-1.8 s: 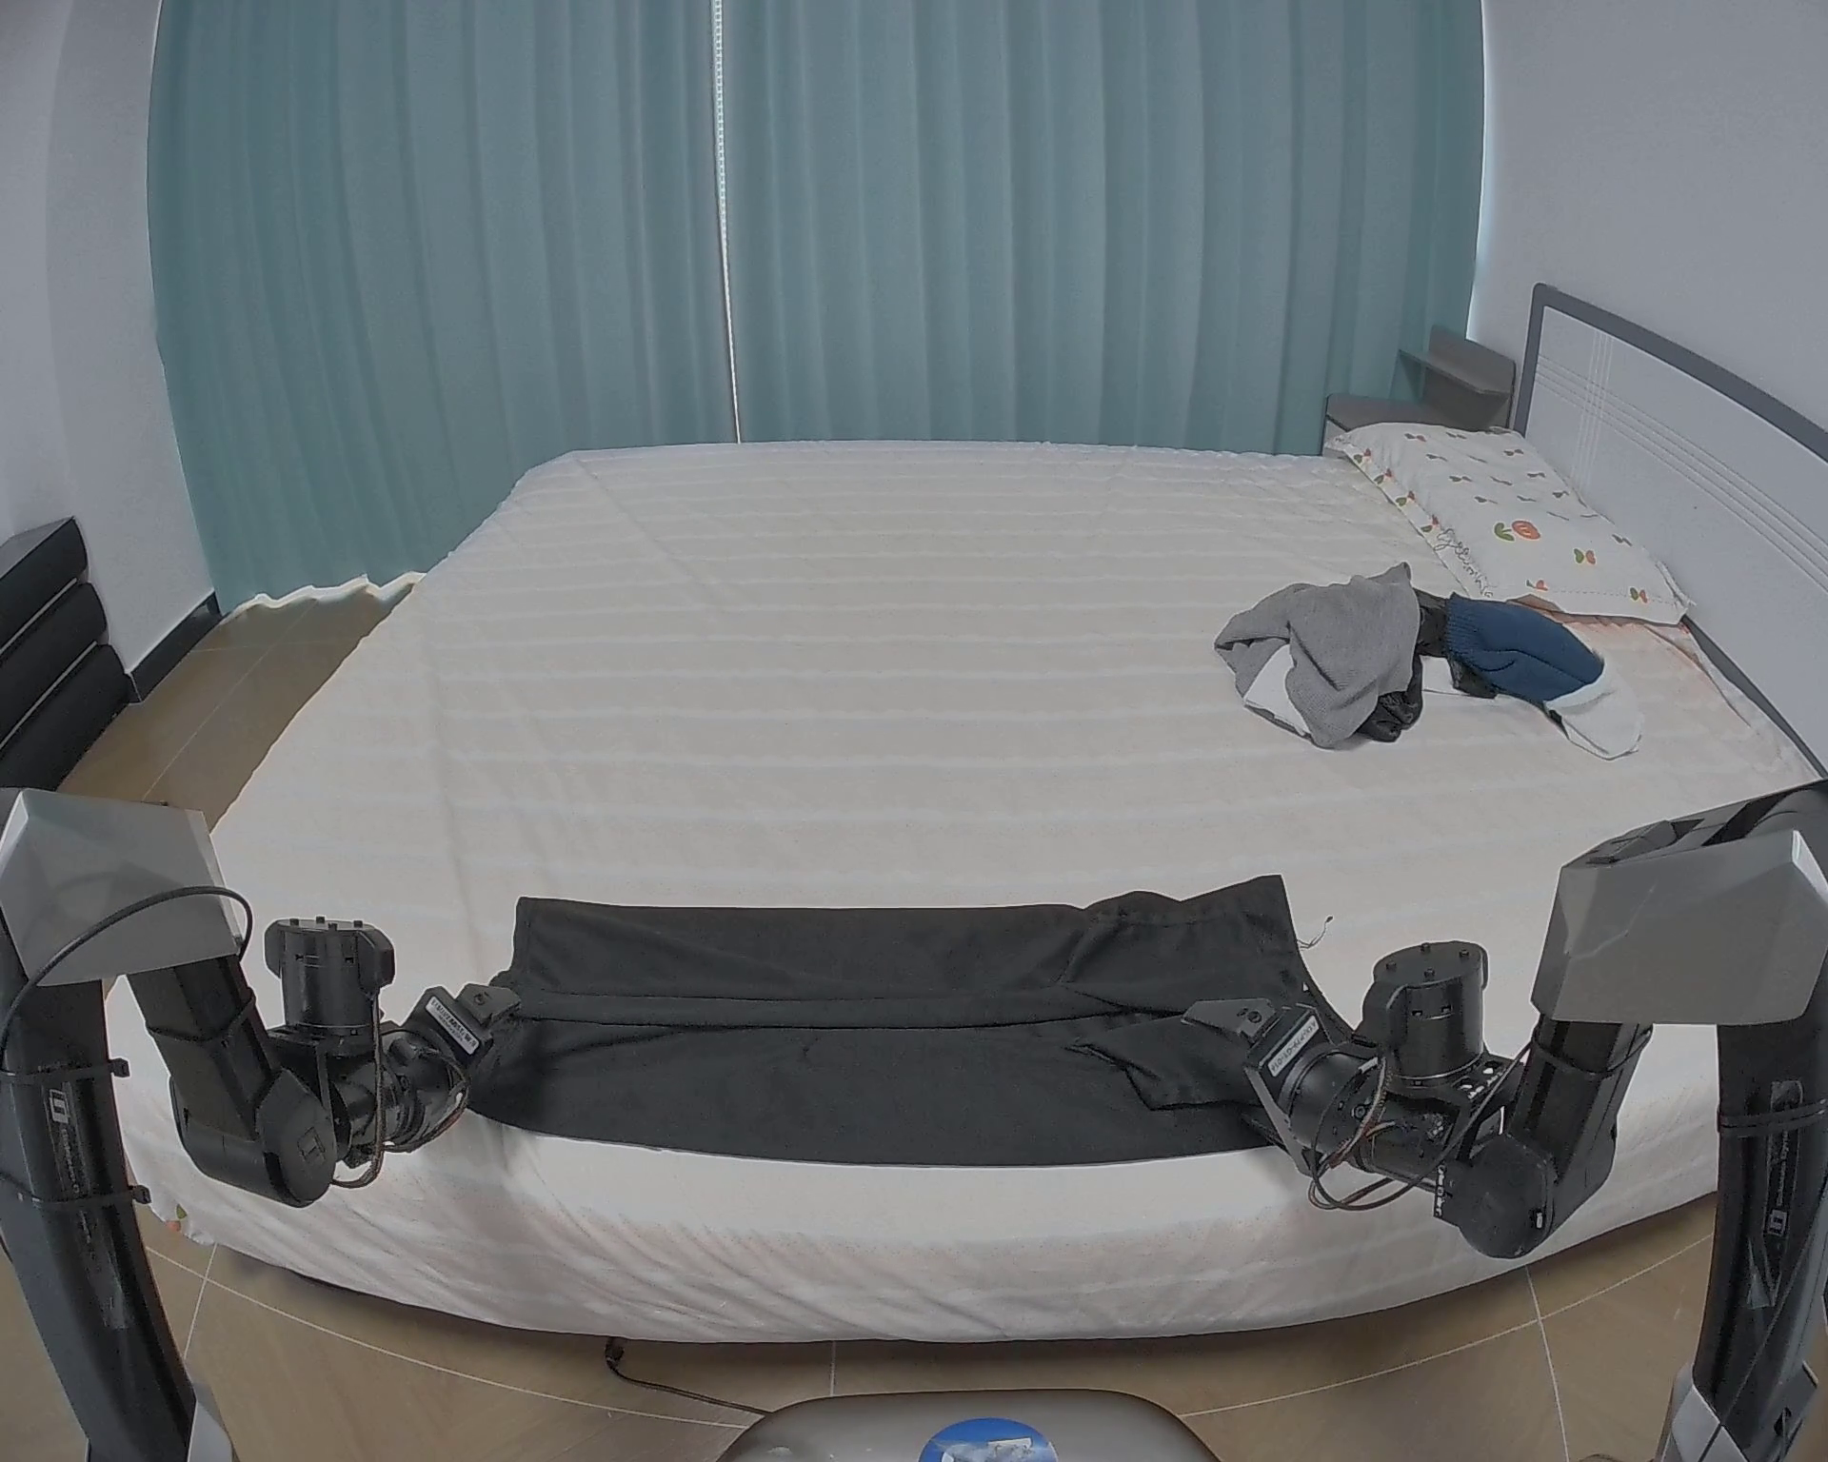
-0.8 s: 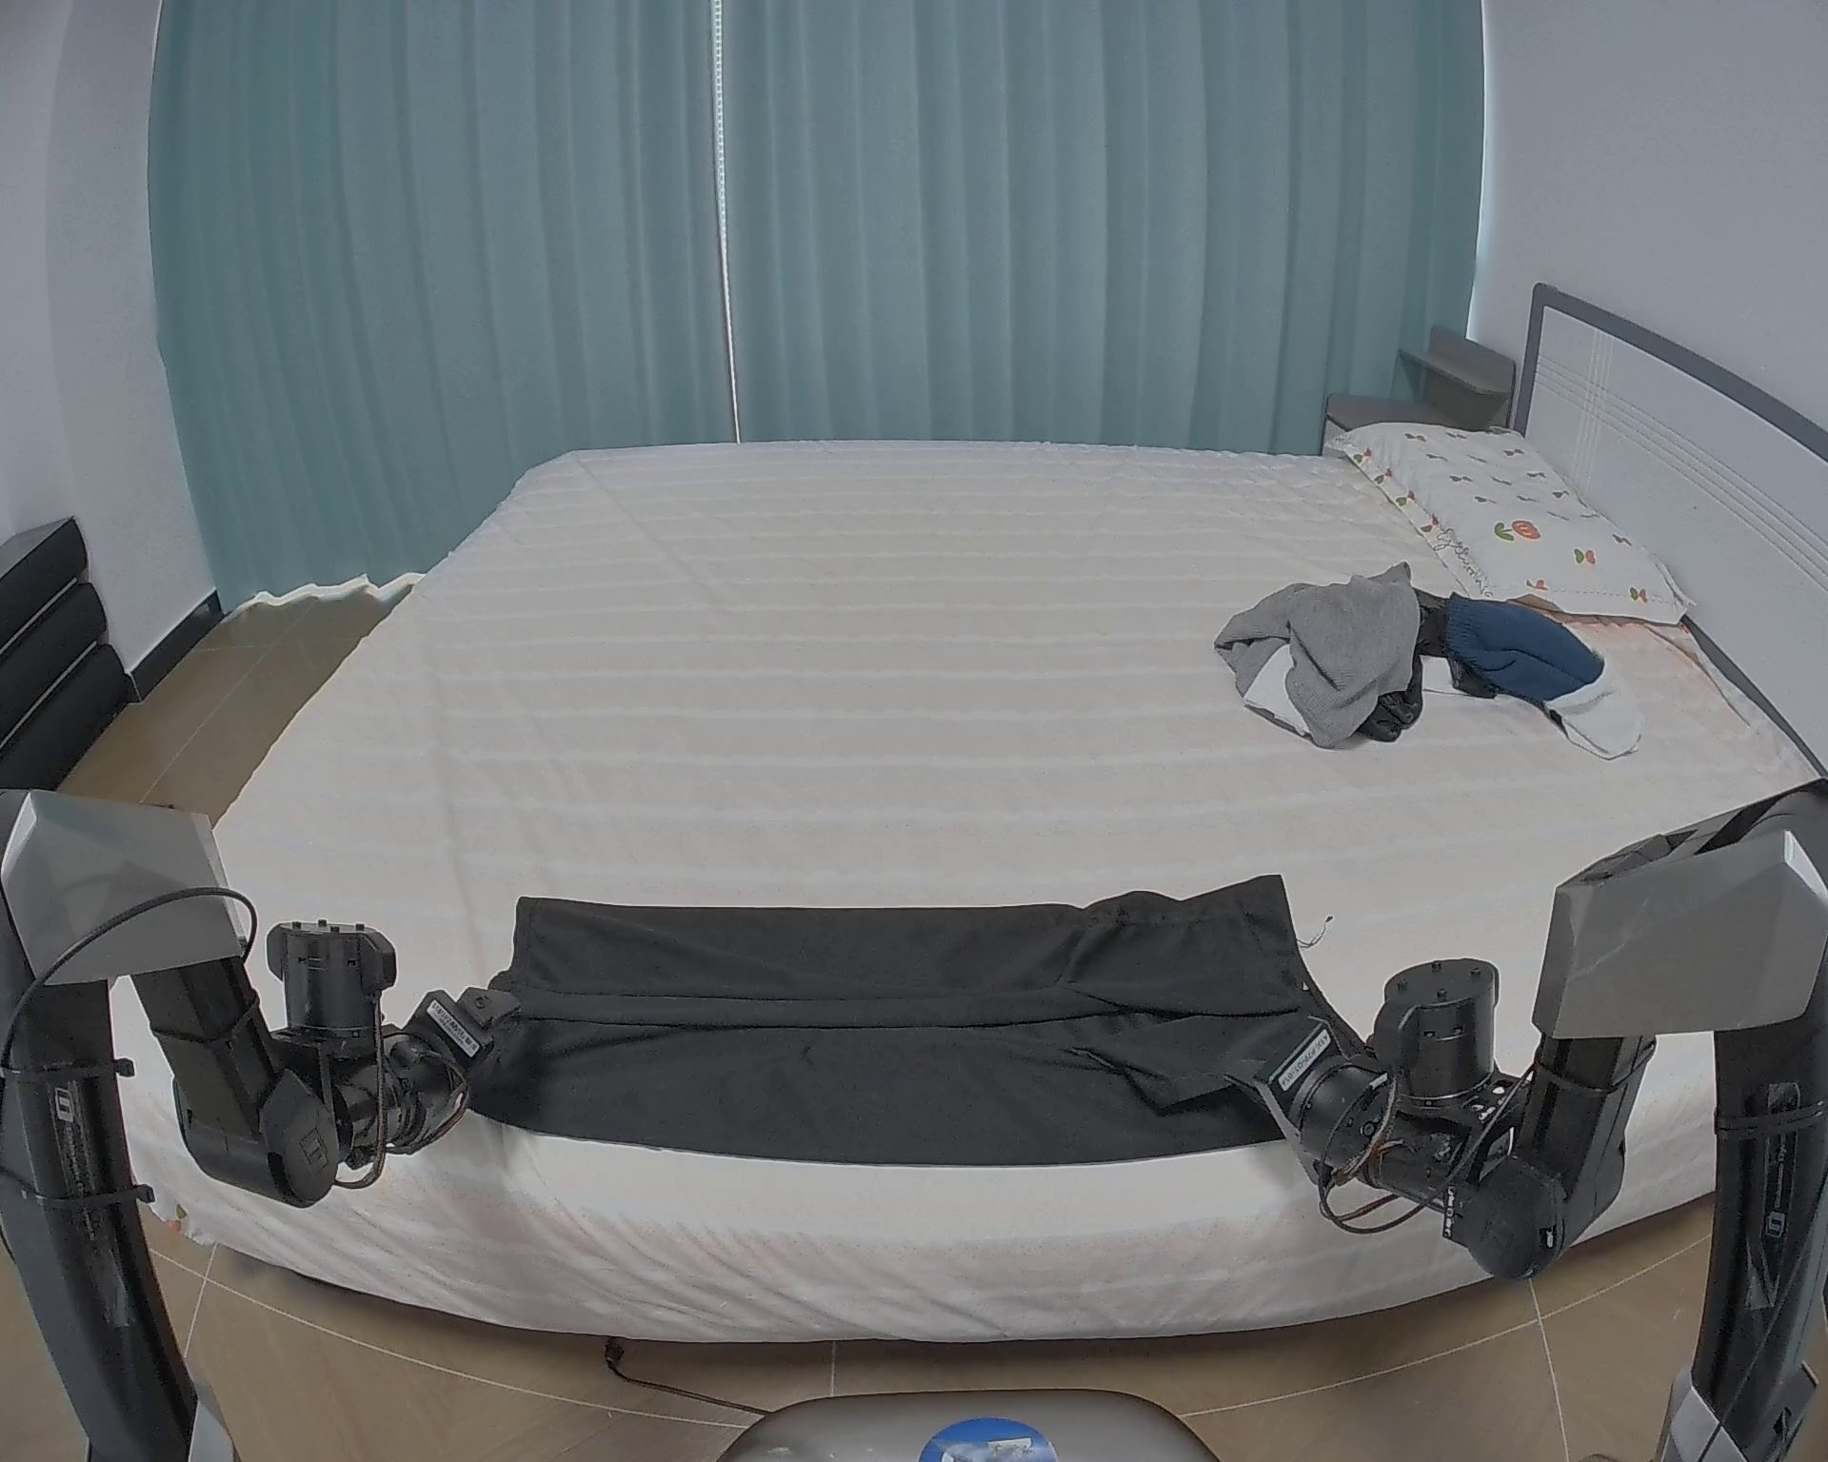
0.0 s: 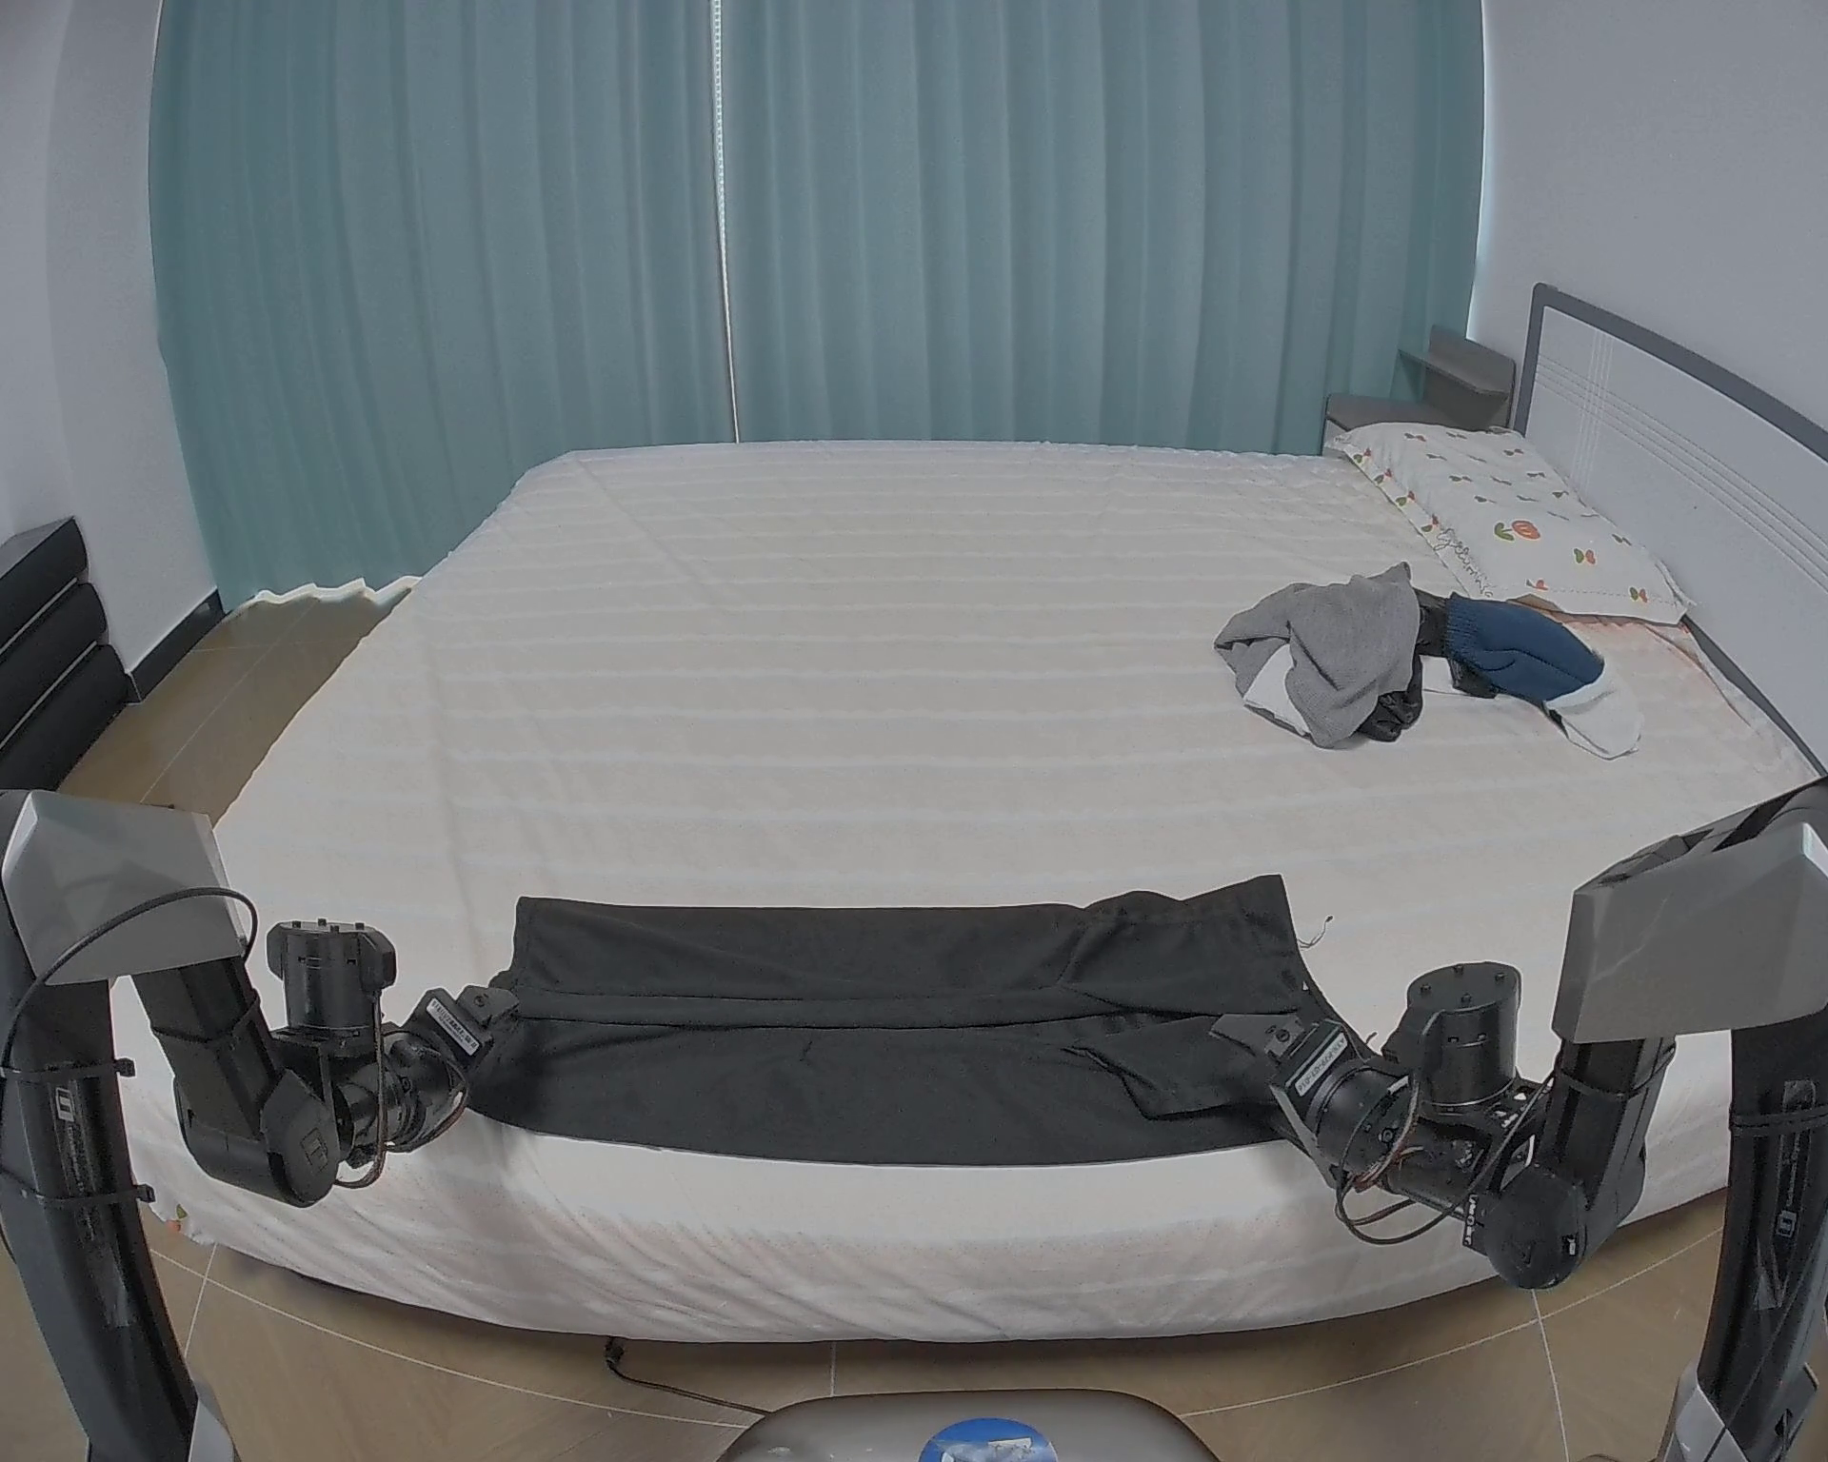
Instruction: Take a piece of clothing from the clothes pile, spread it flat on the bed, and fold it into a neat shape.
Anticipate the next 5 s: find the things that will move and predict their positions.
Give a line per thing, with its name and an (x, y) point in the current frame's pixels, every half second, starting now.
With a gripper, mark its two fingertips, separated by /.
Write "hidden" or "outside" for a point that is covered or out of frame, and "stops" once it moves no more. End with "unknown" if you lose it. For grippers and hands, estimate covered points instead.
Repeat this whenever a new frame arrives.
black trousers: (914, 1031) (914, 1031) (914, 1078) (914, 1094) (914, 1094) (914, 1094) (915, 1092) (913, 1091) (901, 1091) (890, 1091) (840, 1095)
robot's left gripper: (446, 1087)/(509, 1000) (425, 1052)/(485, 963) (430, 1025)/(488, 934) (457, 1000)/(534, 929) (481, 1037)/(576, 997) (477, 1056)/(576, 1022) (526, 1056)/(555, 1048) (533, 1038)/(542, 1035) (551, 1035)/(561, 1032) (568, 1016)/(578, 1013) (642, 989)/(654, 986)
robot's right gripper: (1231, 1005)/(1285, 1098) (1306, 921)/(1349, 1021) (1292, 924)/(1330, 1025) (1290, 946)/(1328, 1047) (1285, 974)/(1324, 1071) (1281, 990)/(1321, 1086) (1281, 992)/(1322, 1088) (1288, 985)/(1327, 1082) (1333, 939)/(1365, 1040) (1351, 927)/(1380, 1030) (1348, 933)/(1378, 1035)

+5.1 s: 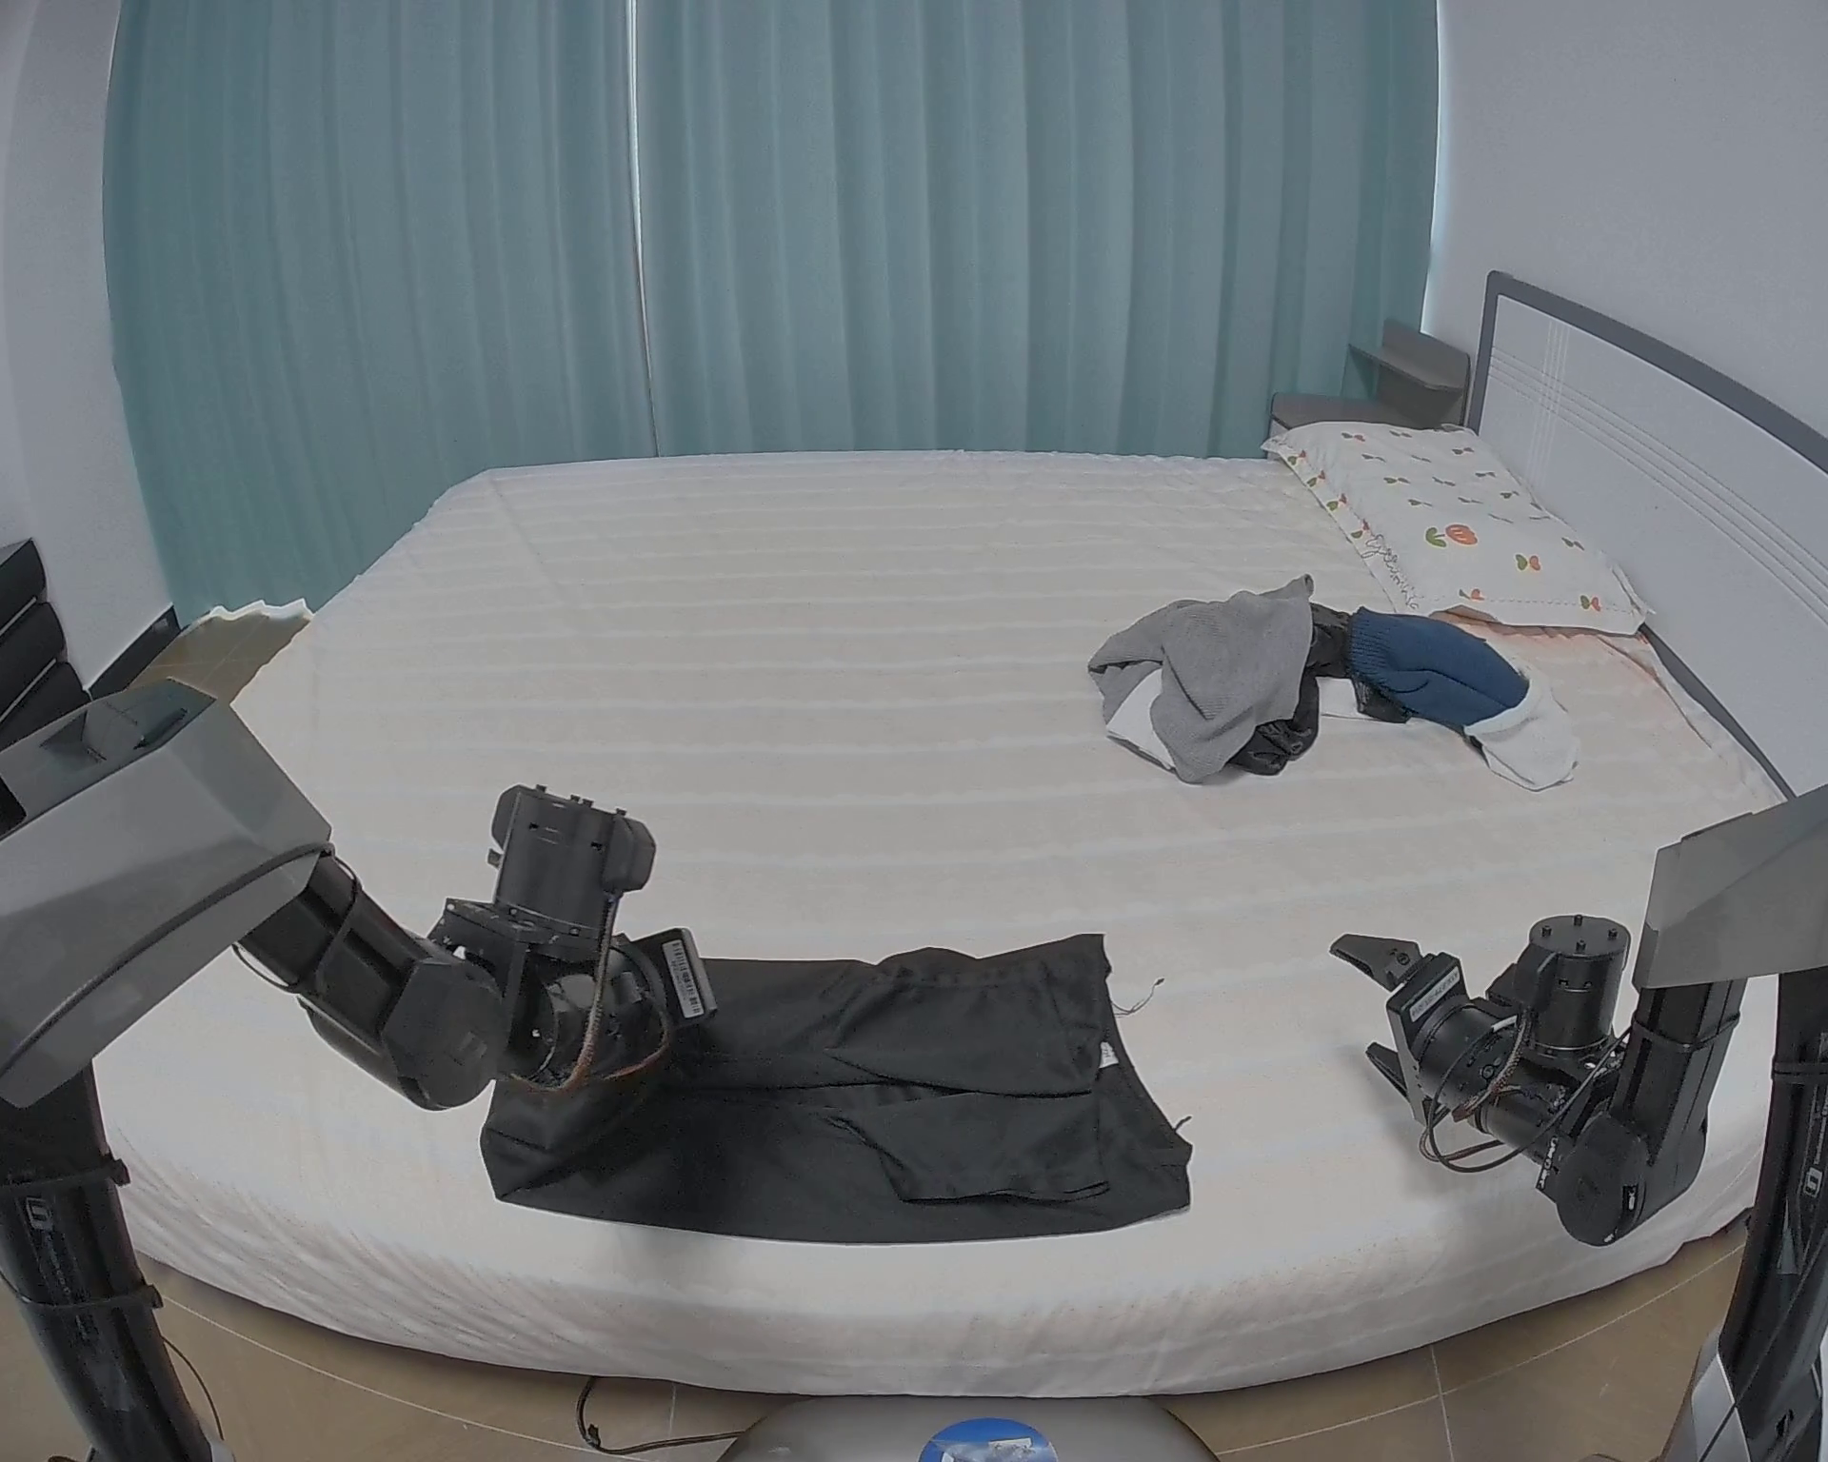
black trousers: (828, 1096) (754, 1099) (737, 1110) (742, 1105) (752, 1107) (829, 1109) (963, 1110) (1042, 1116) (1083, 1122) stops
robot's left gripper: (667, 990)/(679, 986) (782, 989)/(794, 985) (788, 1026)/(910, 983) (738, 1000)/(871, 930) (587, 1047)/(674, 938) (561, 1095)/(628, 976) (550, 1104)/(608, 988) stops
robot's right gripper: (1347, 934)/(1378, 1036) (1343, 939)/(1374, 1040) (1338, 946)/(1370, 1047) (1317, 960)/(1352, 1059) (1248, 1017)/(1319, 1090) (1154, 1021)/(1261, 1070) (1055, 1033)/(1191, 1053) (1106, 1072)/(1246, 1065) (1203, 1120)/(1339, 1105) (1307, 1144)/(1434, 1139) (1318, 1007)/(1430, 1038)

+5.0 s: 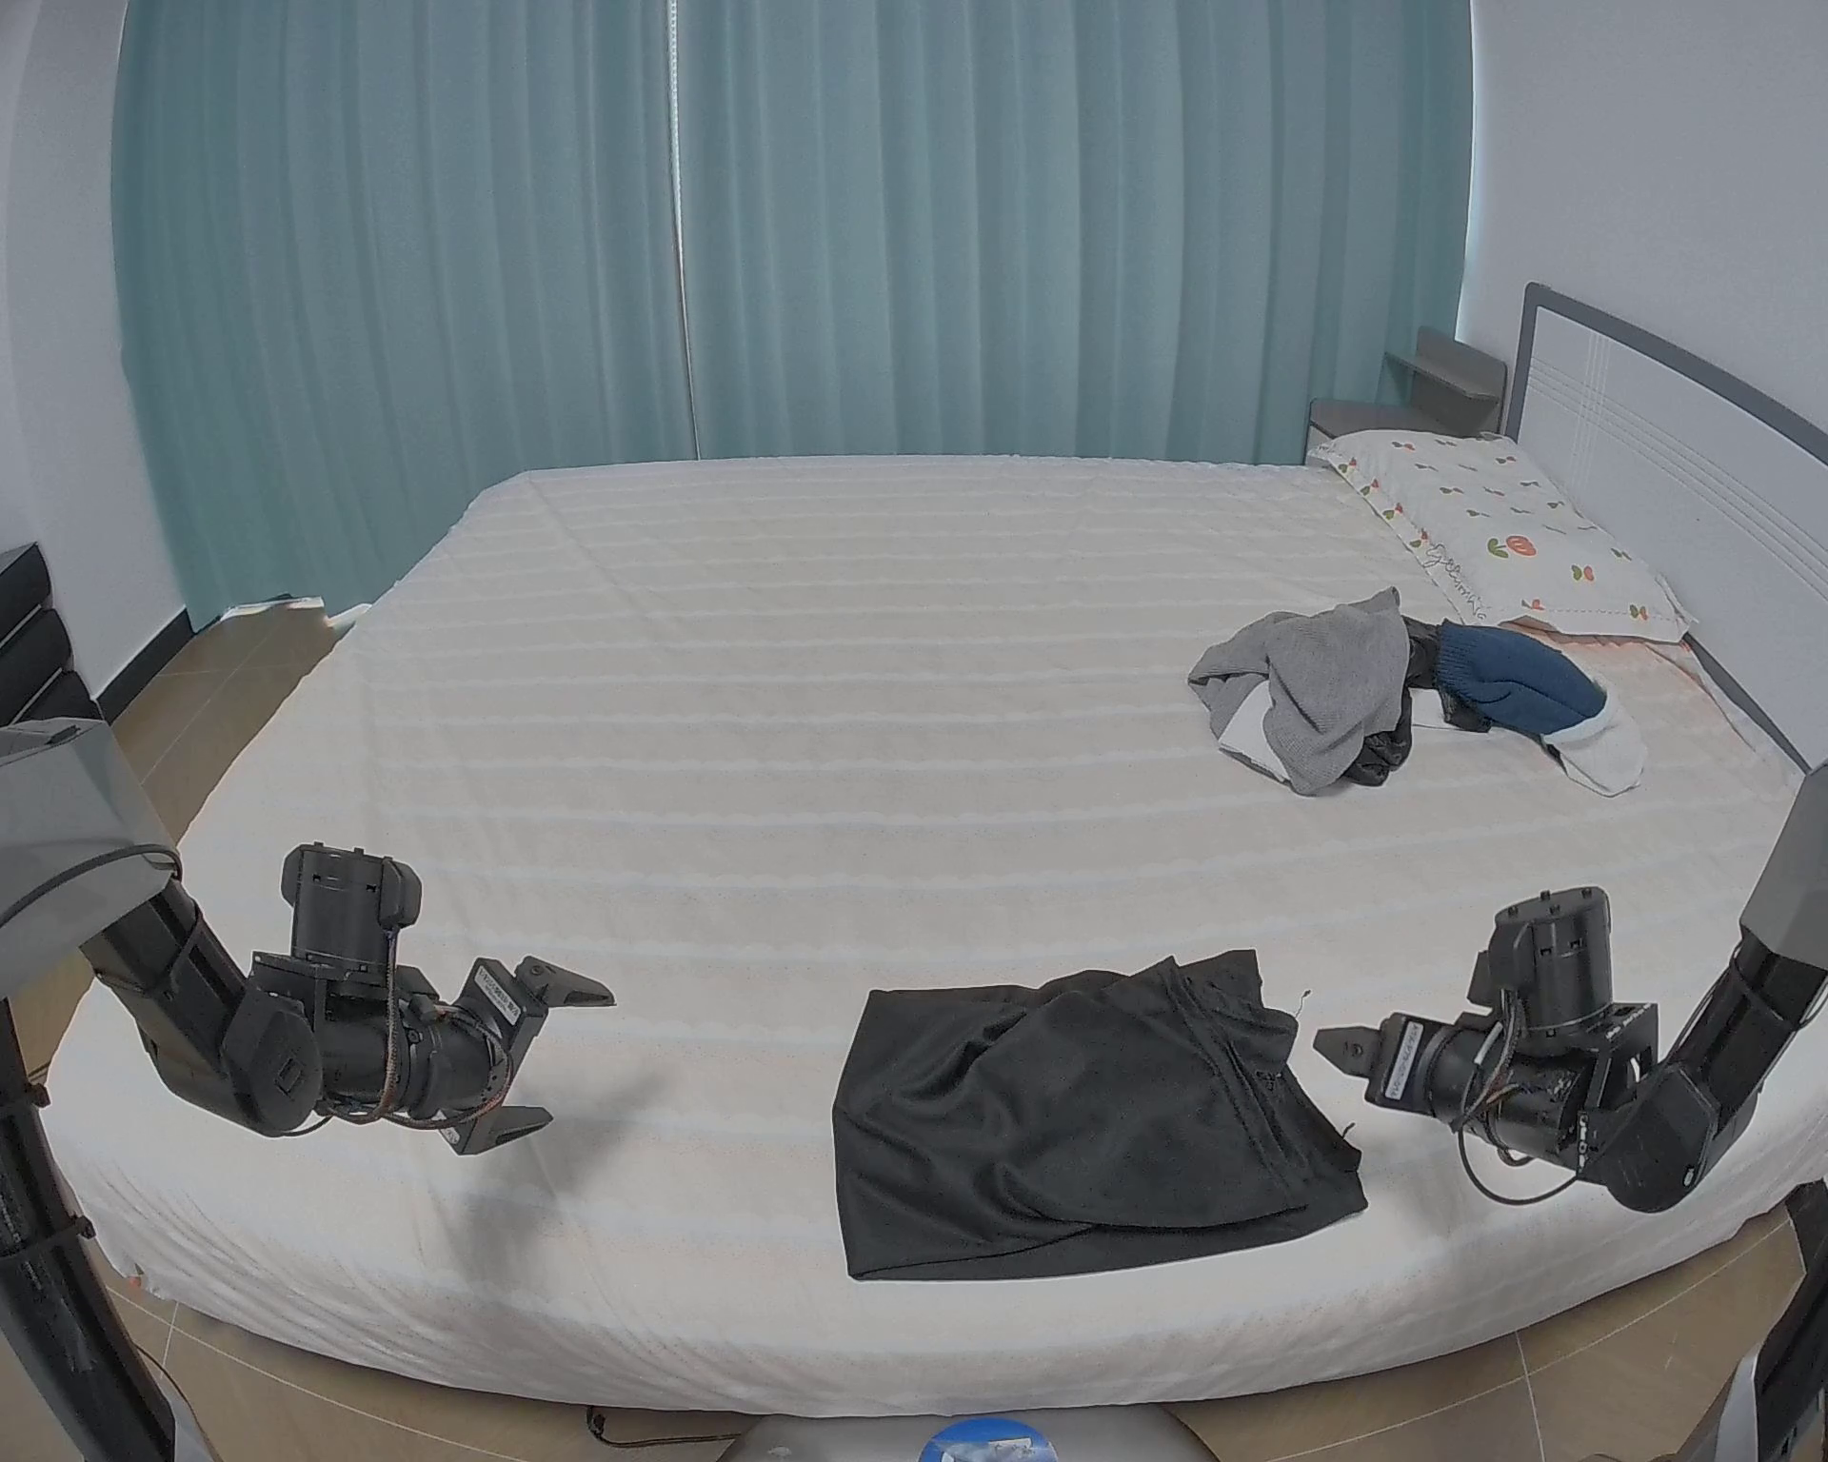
robot's right gripper: (1318, 1007)/(1430, 1038) (1166, 935)/(1263, 985) (1130, 923)/(1220, 973) (1179, 962)/(1184, 965) (1246, 935)/(1250, 938) (1275, 933)/(1280, 937) (1240, 945)/(1317, 1004) (1234, 1091)/(1316, 1118) (1263, 1148)/(1309, 1155) (1354, 1182)/(1358, 1182) (1378, 1185)/(1383, 1185)

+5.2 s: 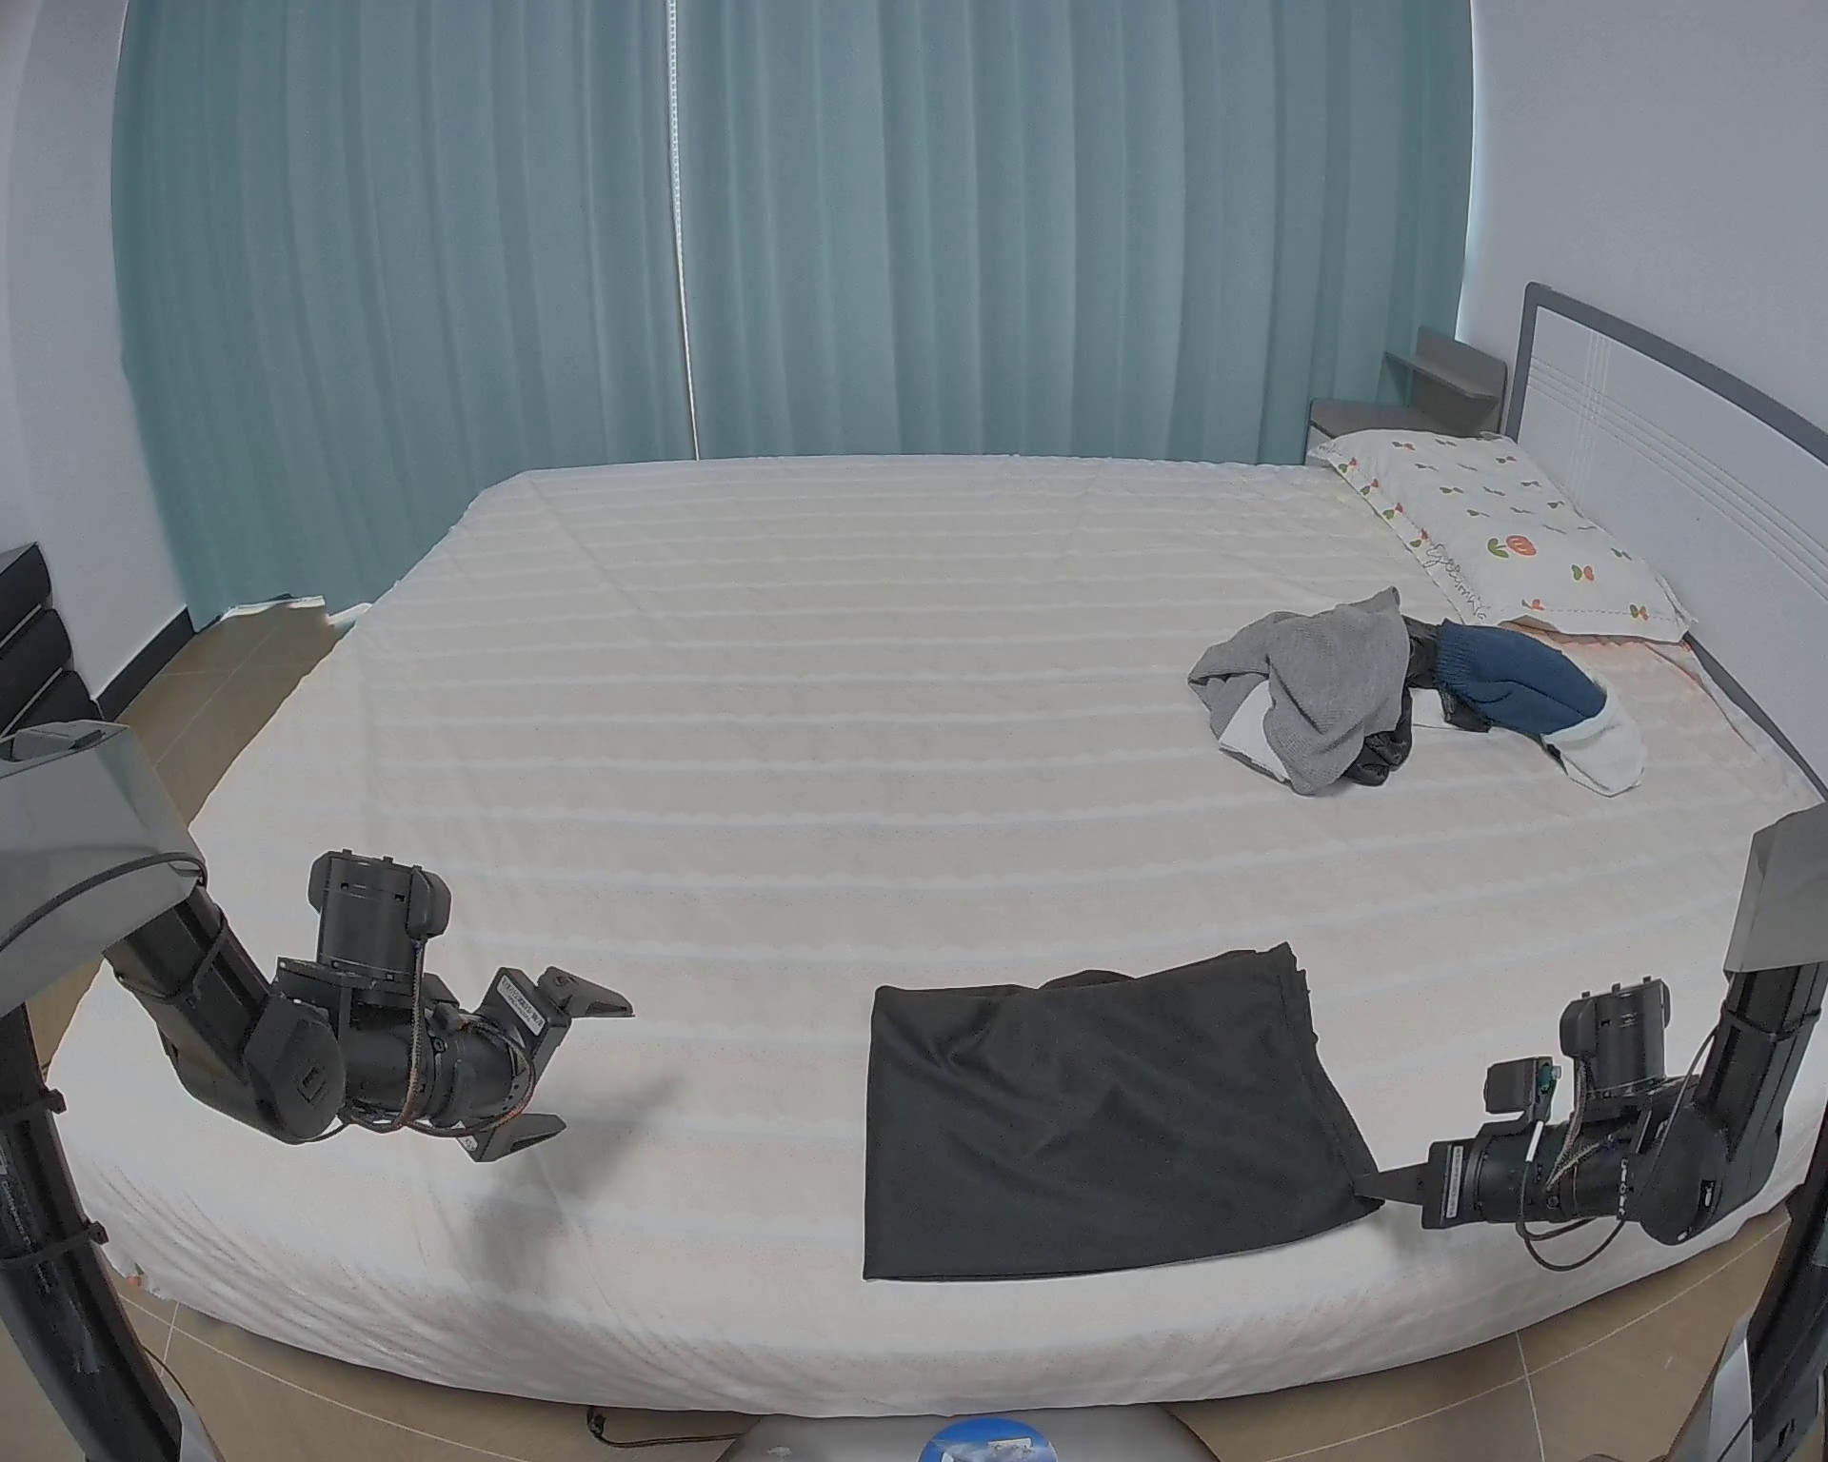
robot's left gripper: (563, 1122)/(627, 1012) (563, 1122)/(627, 1012) (563, 1122)/(628, 1012) (565, 1115)/(630, 1004) (683, 1011)/(766, 913) (823, 1011)/(924, 936) (882, 983)/(888, 979) (856, 977)/(862, 973) (838, 979)/(844, 975) (800, 1004)/(879, 937) (737, 1006)/(824, 916)
robot's right gripper: (1354, 1162)/(1399, 1158) (1287, 993)/(1364, 1027) (1255, 943)/(1292, 968) (1285, 945)/(1289, 949) (1290, 943)/(1294, 947) (1290, 945)/(1295, 949) (1293, 945)/(1297, 949) (1295, 942)/(1300, 945) (1292, 946)/(1296, 949) (1269, 922)/(1334, 981) (1299, 1030)/(1365, 1088)

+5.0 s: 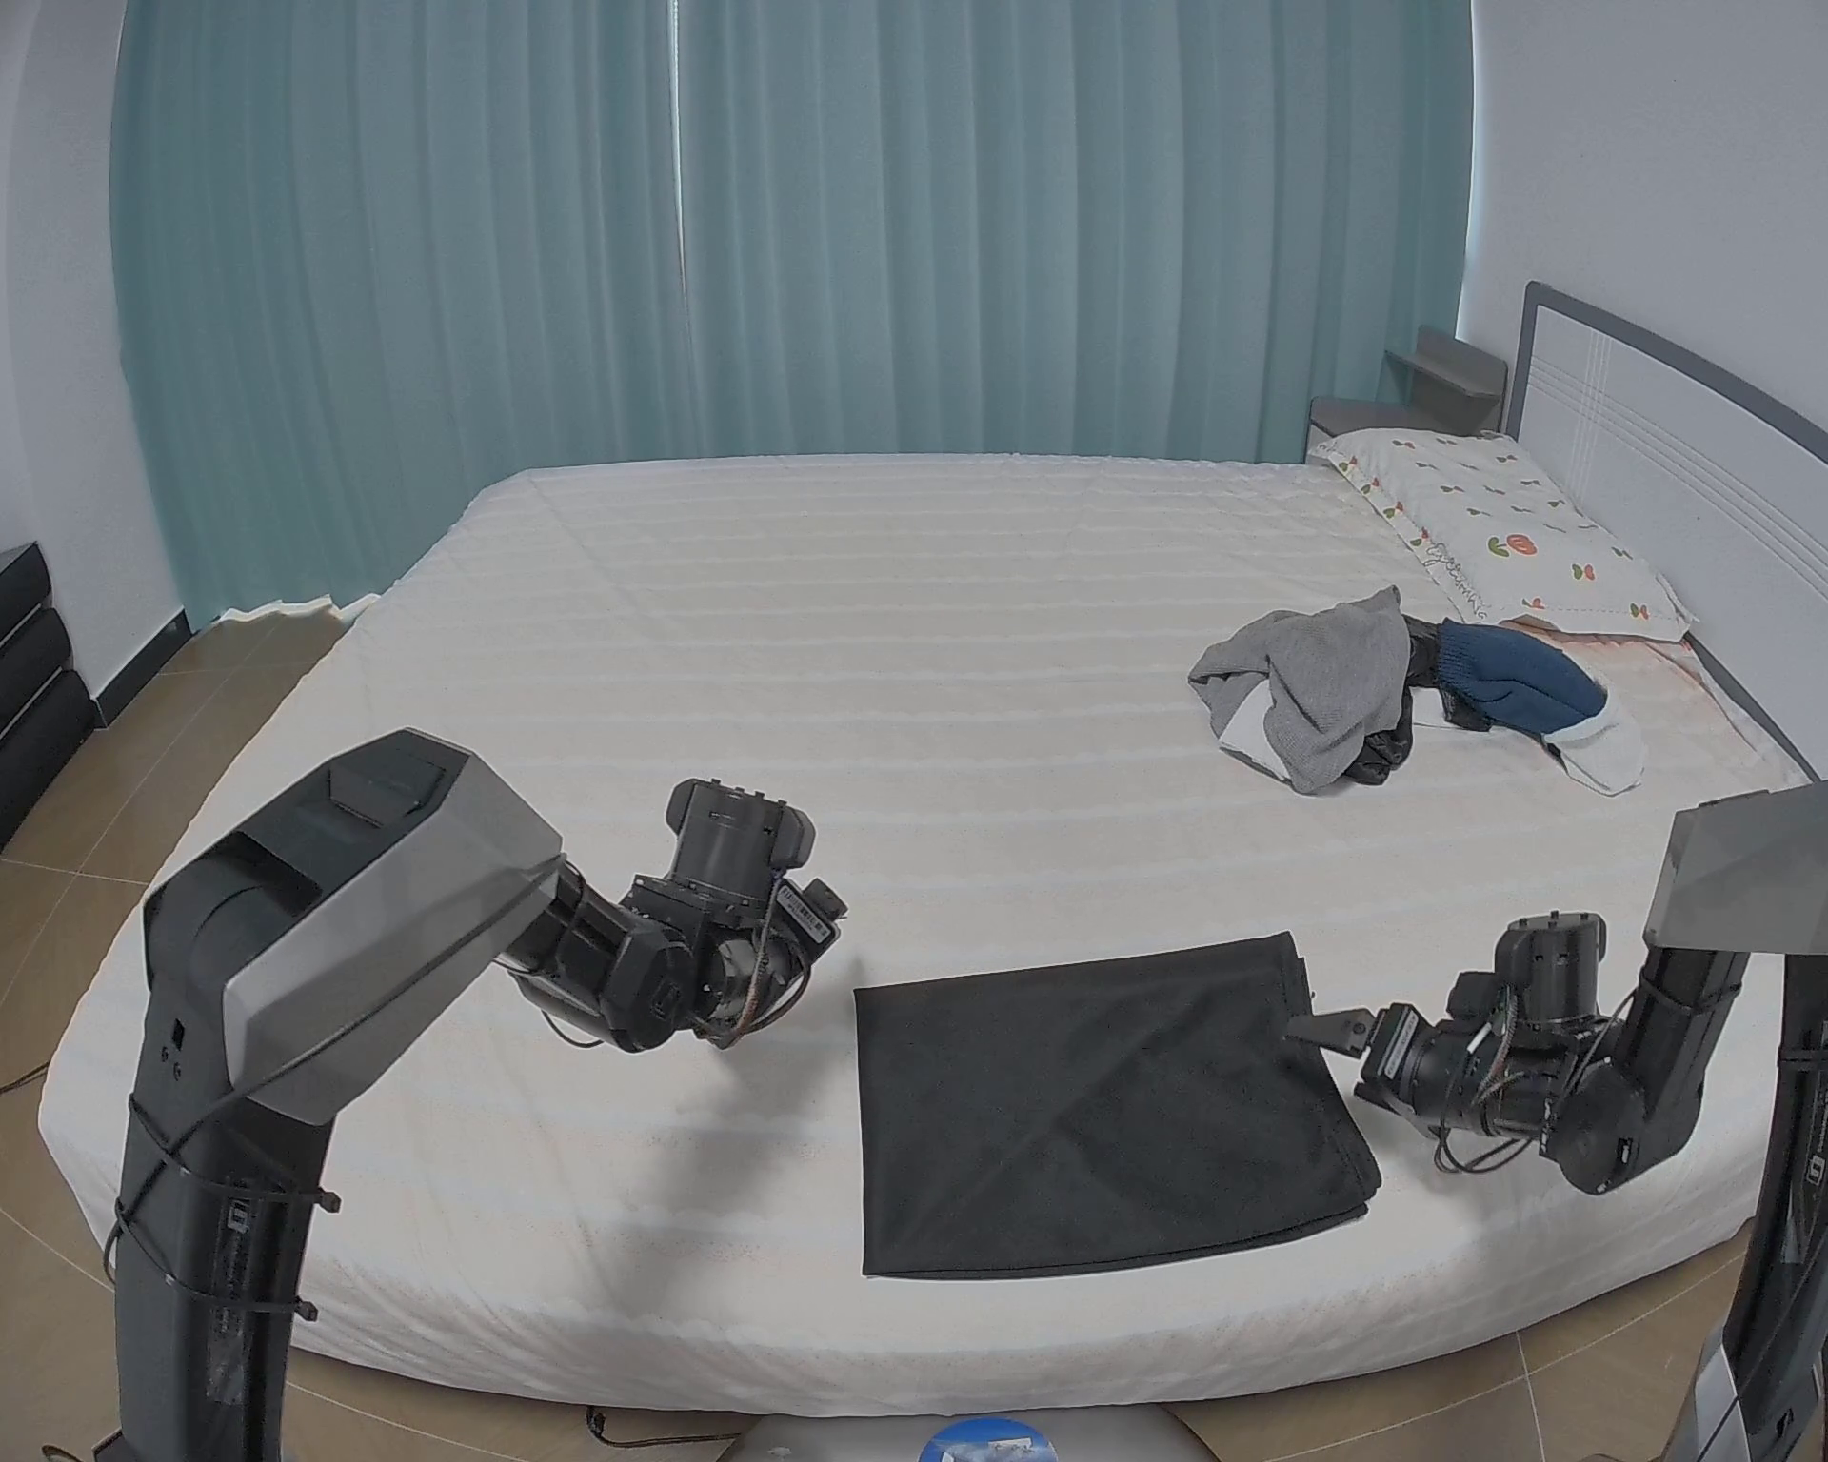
black trousers: (1105, 1111) (1105, 1111) (1108, 1111) (1108, 1111) (1108, 1111) (1085, 1094) (1047, 1079) (957, 1082) stops
robot's left gripper: (737, 1006)/(824, 916) (712, 1063)/(786, 959) (701, 1074)/(776, 970) (702, 1073)/(777, 969) (700, 1074)/(774, 969) (704, 1065)/(776, 958) (719, 1048)/(791, 940) (654, 1021)/(737, 929) (673, 1042)/(766, 981) (699, 1086)/(797, 1035) (726, 1074)/(780, 1046)
robot's right gripper: (1299, 1030)/(1365, 1088) (1322, 1120)/(1382, 1157) (1375, 1175)/(1379, 1177) (1365, 1169)/(1399, 1186) (1367, 1062)/(1414, 1134) (1377, 1013)/(1412, 1099) (1388, 992)/(1420, 1081) (1392, 985)/(1418, 1082) (1376, 983)/(1402, 1078) stops

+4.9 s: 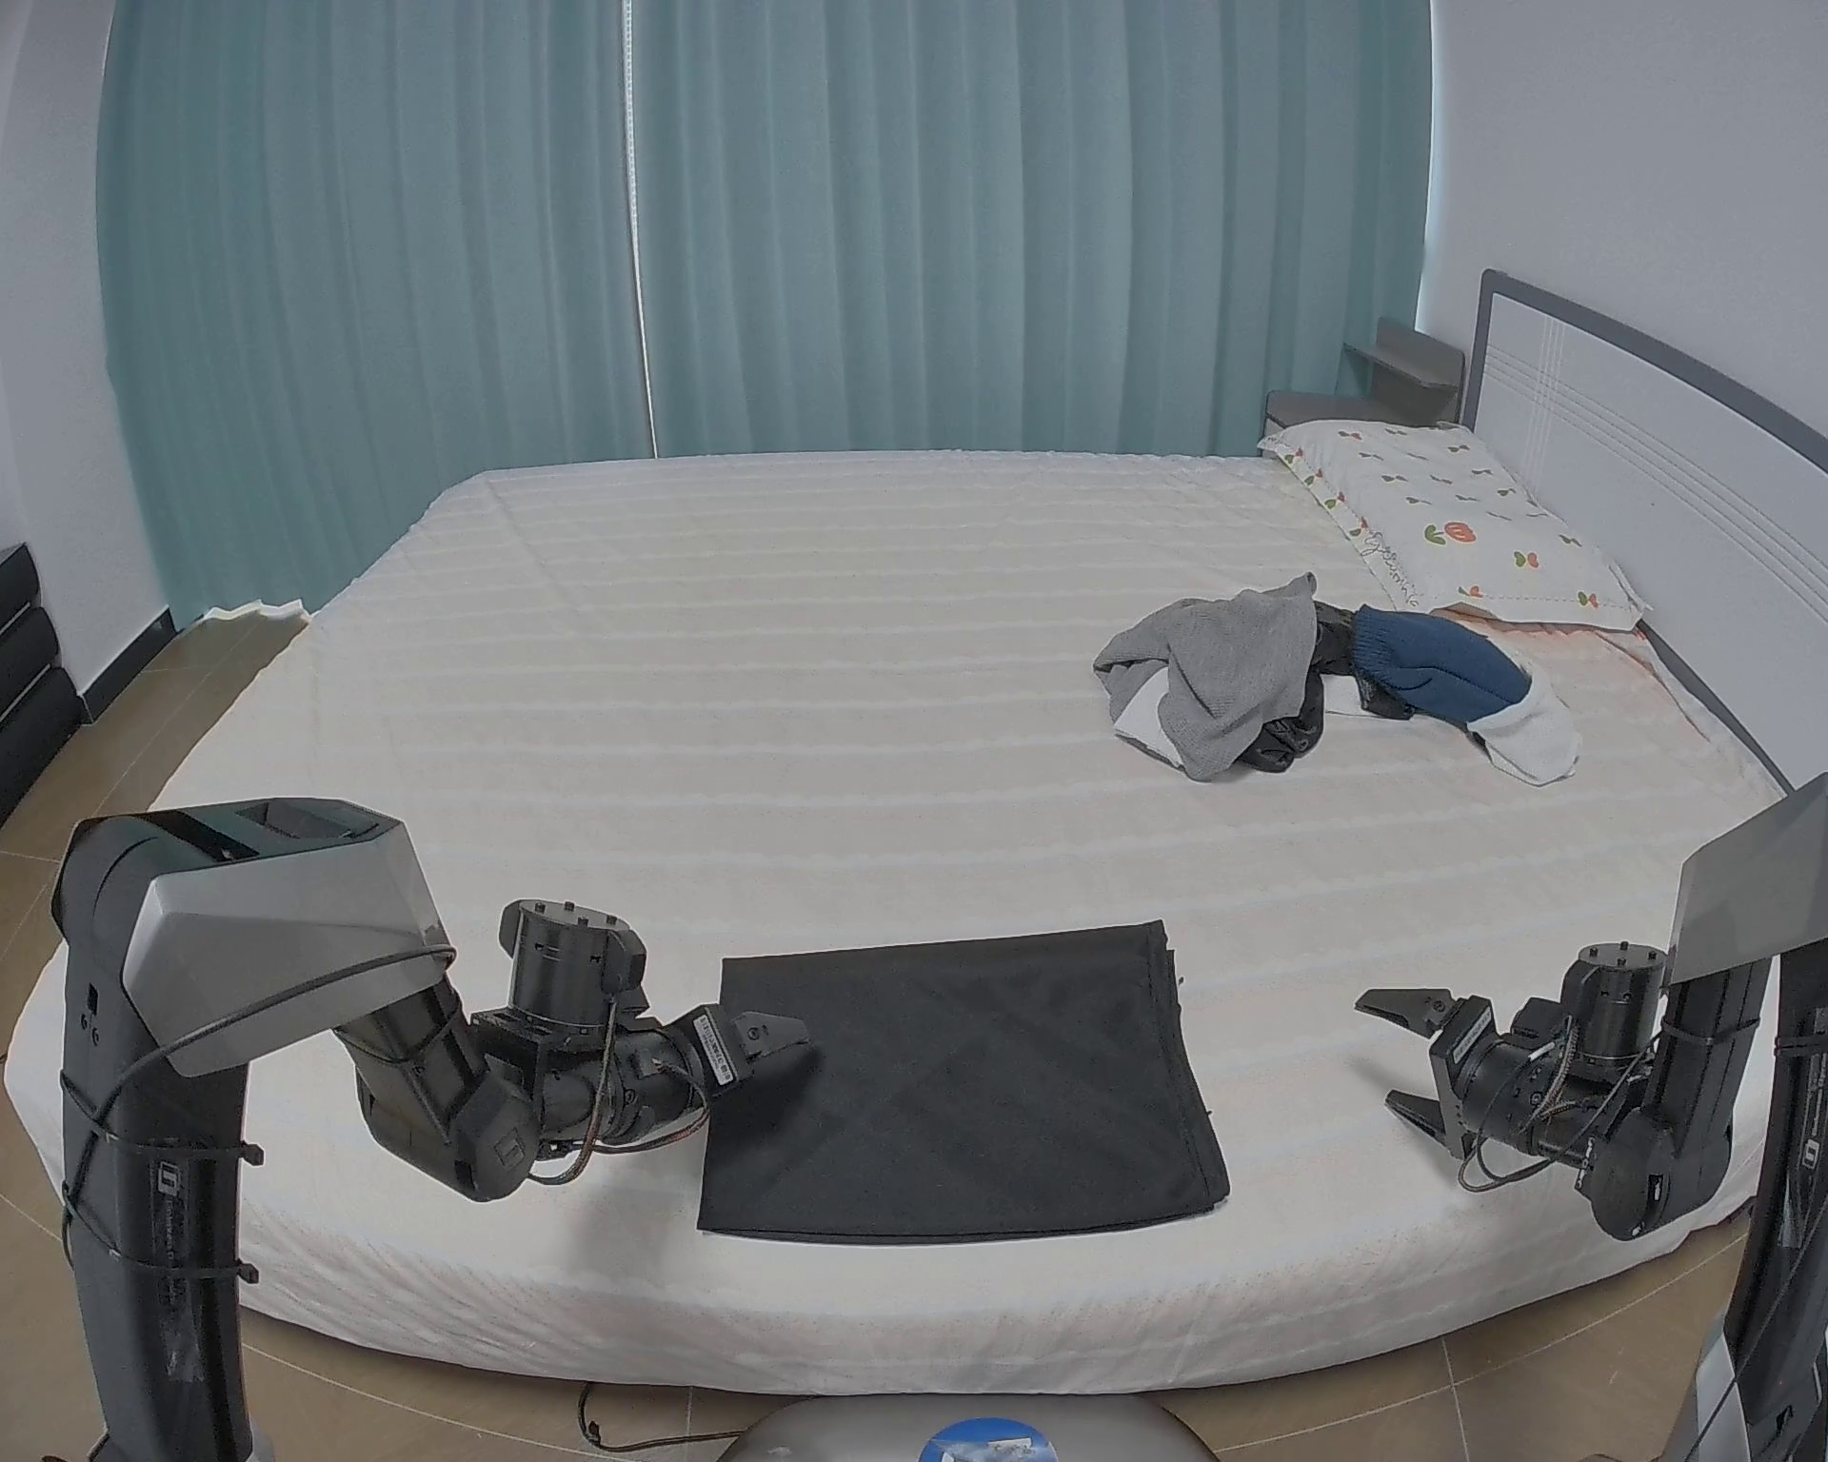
robot's left gripper: (709, 1083)/(797, 1036) (741, 1060)/(748, 1056) (729, 1062)/(736, 1059) (717, 1053)/(724, 1049) (708, 1048)/(715, 1044) (701, 1048)/(708, 1044) (705, 1057)/(712, 1053) (722, 1090)/(739, 1081) (682, 1114)/(788, 1054) (638, 1092)/(733, 1012) (486, 973)/(579, 875)
robot's right gripper: (1368, 989)/(1395, 1083) (1364, 991)/(1392, 1084) (1364, 991)/(1392, 1084) (1361, 991)/(1389, 1083) (1304, 975)/(1346, 1063) (1237, 965)/(1286, 1048) (1209, 966)/(1262, 1046) (1204, 967)/(1257, 1047) (1201, 972)/(1255, 1052) (1221, 996)/(1281, 1070) (1341, 910)/(1404, 979)

